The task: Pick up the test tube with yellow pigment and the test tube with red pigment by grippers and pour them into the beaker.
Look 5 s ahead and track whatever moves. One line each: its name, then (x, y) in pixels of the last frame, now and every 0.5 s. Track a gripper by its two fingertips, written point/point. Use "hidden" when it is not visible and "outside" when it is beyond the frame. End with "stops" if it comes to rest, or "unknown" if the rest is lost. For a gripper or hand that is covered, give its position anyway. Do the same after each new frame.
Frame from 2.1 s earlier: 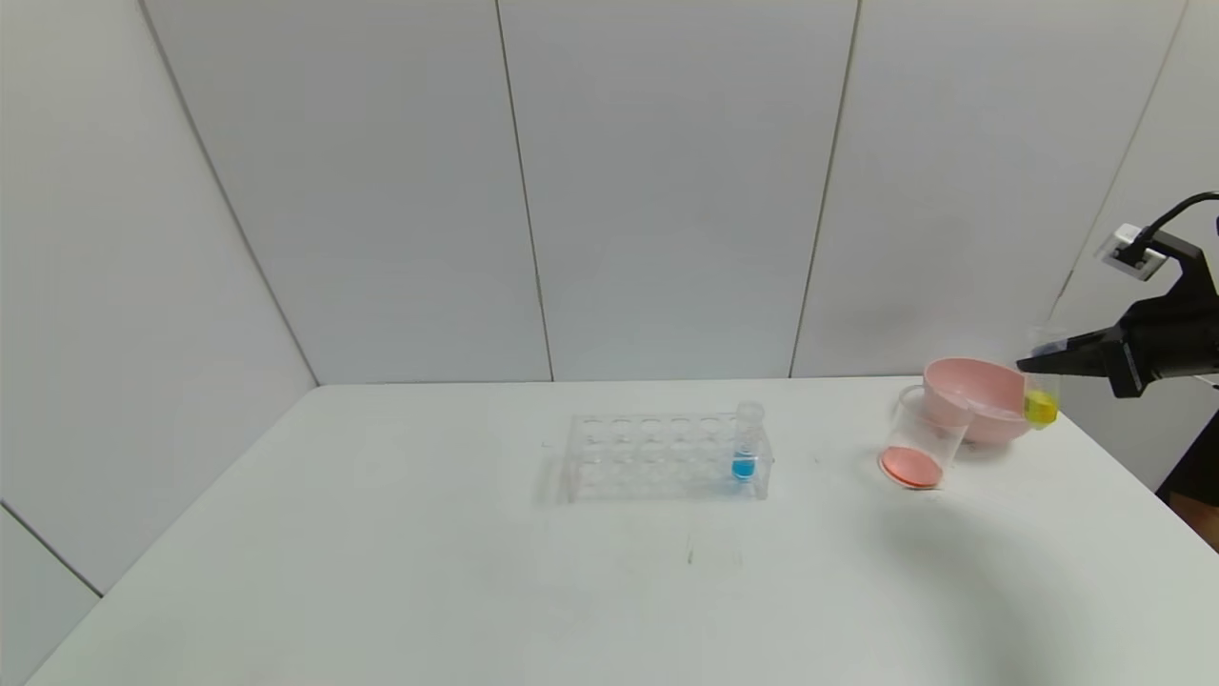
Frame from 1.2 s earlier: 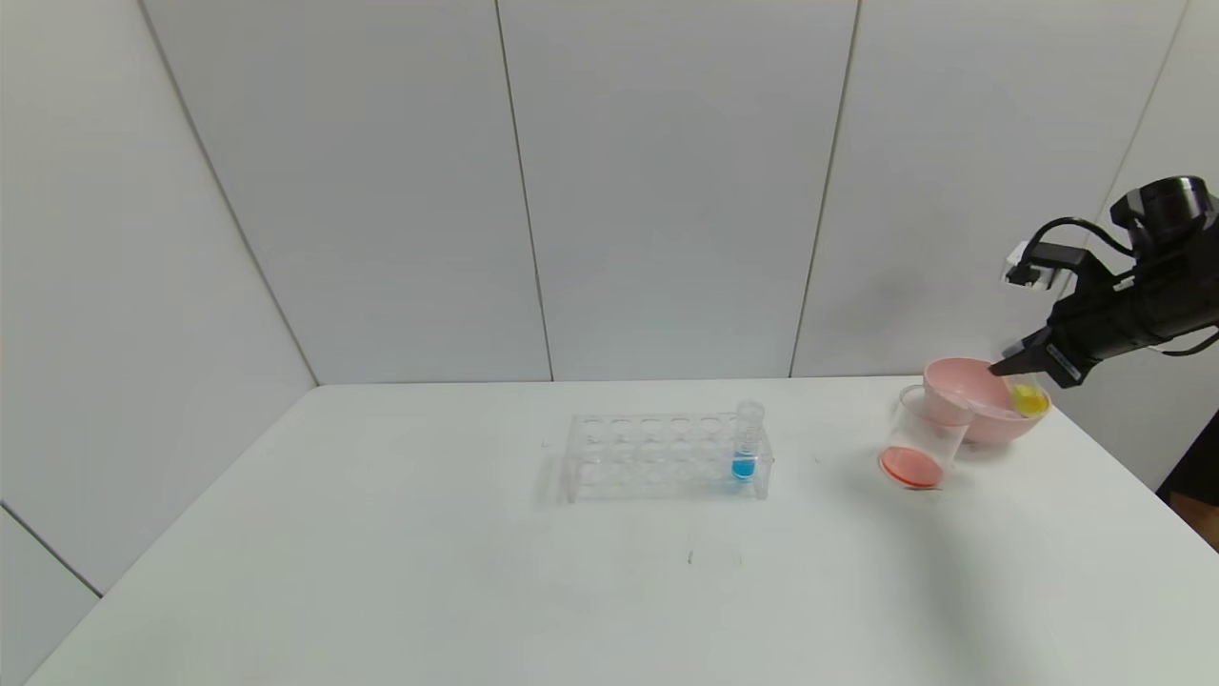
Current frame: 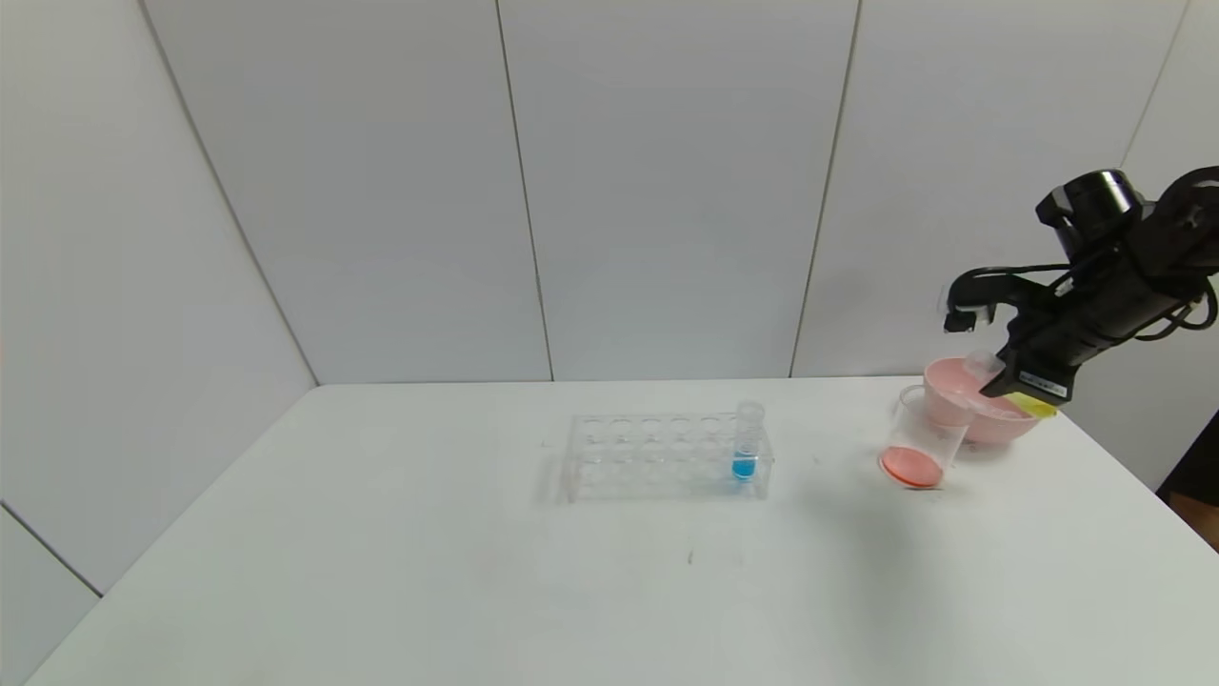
test tube with yellow pigment: (1009, 387) (1023, 395) (1023, 402) (1023, 407) (1022, 408) (1022, 403) (1028, 392) (1023, 379) (1013, 365) (1013, 351) (1019, 339)
robot's right gripper: (986, 392)/(990, 374) (992, 402)/(996, 383) (993, 407)/(996, 387) (994, 415)/(997, 395) (993, 417)/(996, 398) (998, 410)/(1000, 390) (1004, 398)/(1004, 377) (996, 388)/(996, 367) (990, 370)/(987, 349) (999, 364)/(992, 343) (1001, 354)/(994, 334)

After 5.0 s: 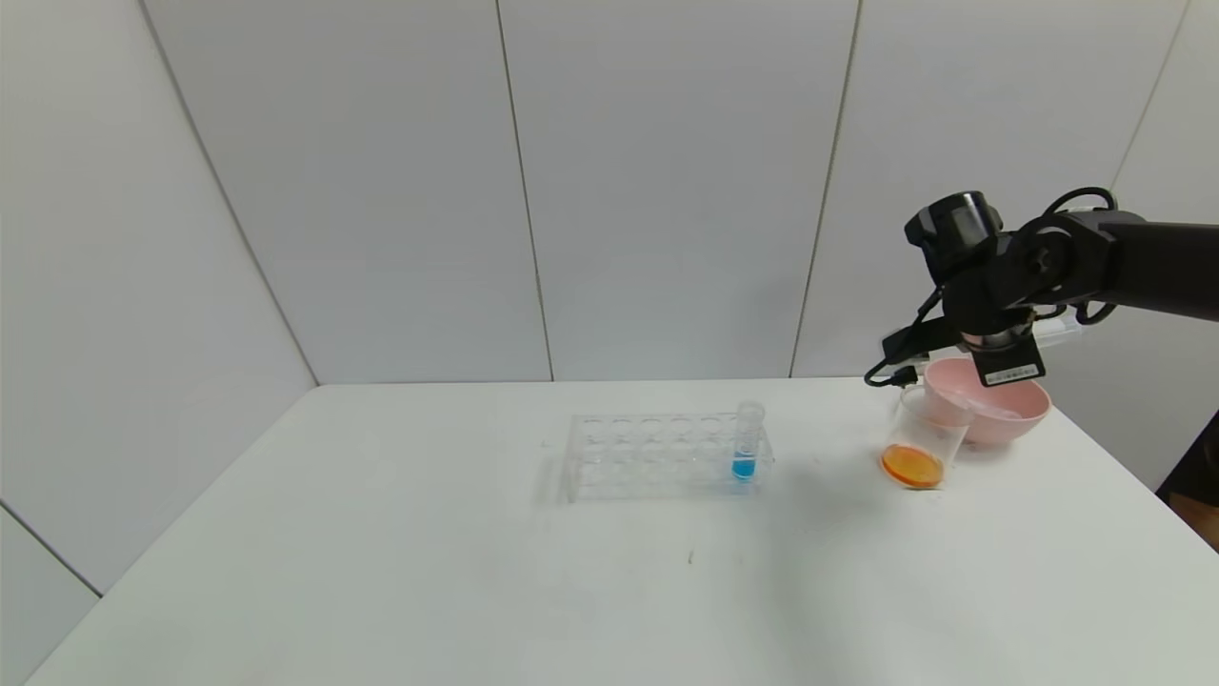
test tube with yellow pigment: (1019, 339) (1011, 338) (1014, 356) (1046, 367) (1070, 322) (1075, 288) (1060, 307) (1022, 353) (1009, 364) (1002, 378) (994, 398)
robot's right gripper: (1001, 354)/(994, 334) (996, 352)/(990, 331) (986, 368)/(987, 347) (1016, 363)/(1024, 347) (1050, 320)/(1067, 311) (1072, 271)/(1095, 270) (1048, 296)/(1071, 296) (1007, 345)/(1027, 345) (1002, 349)/(1022, 350) (1001, 351)/(1020, 352) (984, 350)/(1035, 352)

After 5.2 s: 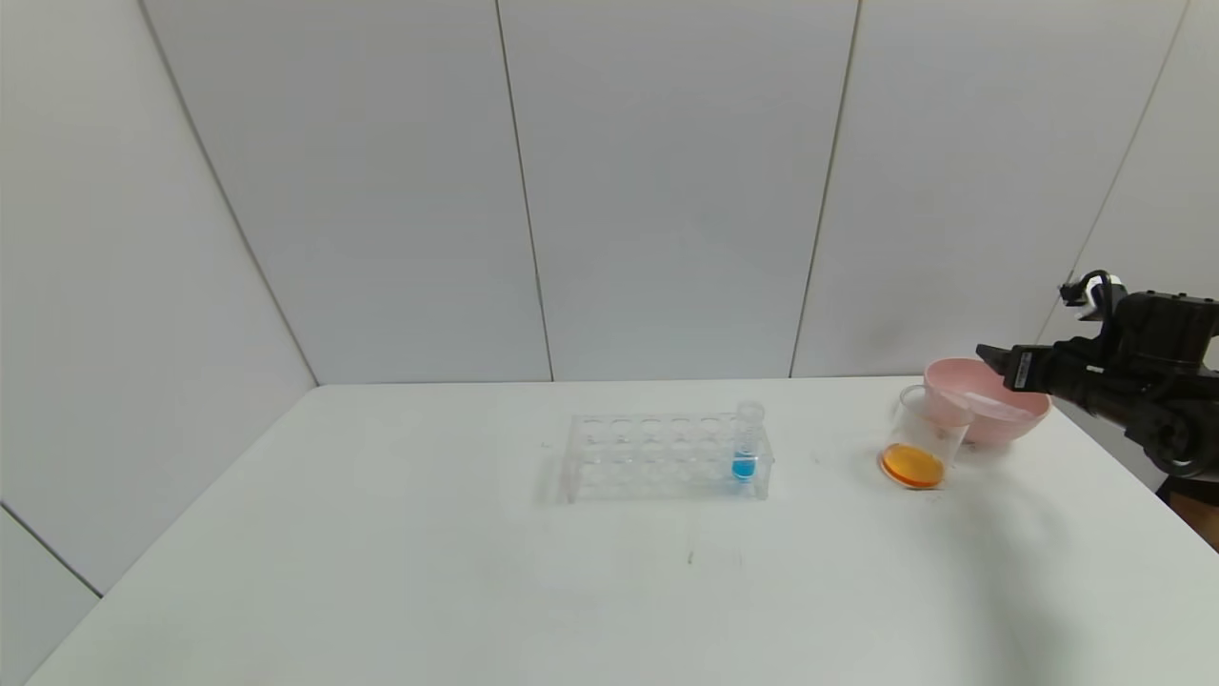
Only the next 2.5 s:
robot's right gripper: (981, 349)/(1039, 352) (991, 337)/(1063, 339) (1050, 318)/(1144, 317) outside outside outside

